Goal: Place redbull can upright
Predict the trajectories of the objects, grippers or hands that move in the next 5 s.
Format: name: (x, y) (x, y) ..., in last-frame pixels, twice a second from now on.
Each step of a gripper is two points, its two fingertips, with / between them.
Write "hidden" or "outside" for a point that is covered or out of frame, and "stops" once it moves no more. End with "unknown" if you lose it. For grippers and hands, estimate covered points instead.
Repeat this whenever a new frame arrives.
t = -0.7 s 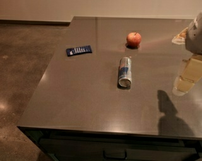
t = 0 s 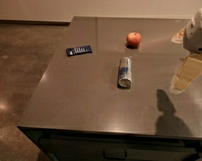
Red Bull can: (125, 72) (125, 72) (125, 72) (125, 72) (125, 72) (125, 72) (125, 72) (125, 72) (124, 72) (123, 72) (122, 69)
robot gripper: (175, 92)/(173, 41) (154, 87)/(160, 42) (134, 82)/(148, 42) (121, 78)/(148, 45) (114, 72)/(152, 49) (111, 71)/(151, 54) (108, 70)/(150, 59) (105, 71)/(147, 62) (109, 71)/(139, 65) (114, 70)/(130, 66) (113, 67)/(127, 62)

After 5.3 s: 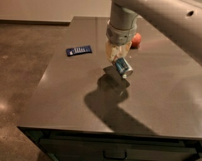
Red Bull can: (120, 64) (117, 56) (116, 51) (117, 52) (116, 52) (117, 52) (119, 53) (121, 54) (122, 56) (122, 57) (123, 59)
robot gripper: (111, 61)/(124, 56) (108, 55)/(119, 49) (108, 51)/(117, 44) (109, 52)/(117, 45) (110, 53)/(117, 44) (112, 54)/(120, 44) (115, 55)/(123, 46) (117, 56)/(126, 48) (118, 58)/(127, 49) (119, 59)/(128, 51) (119, 59)/(129, 52)

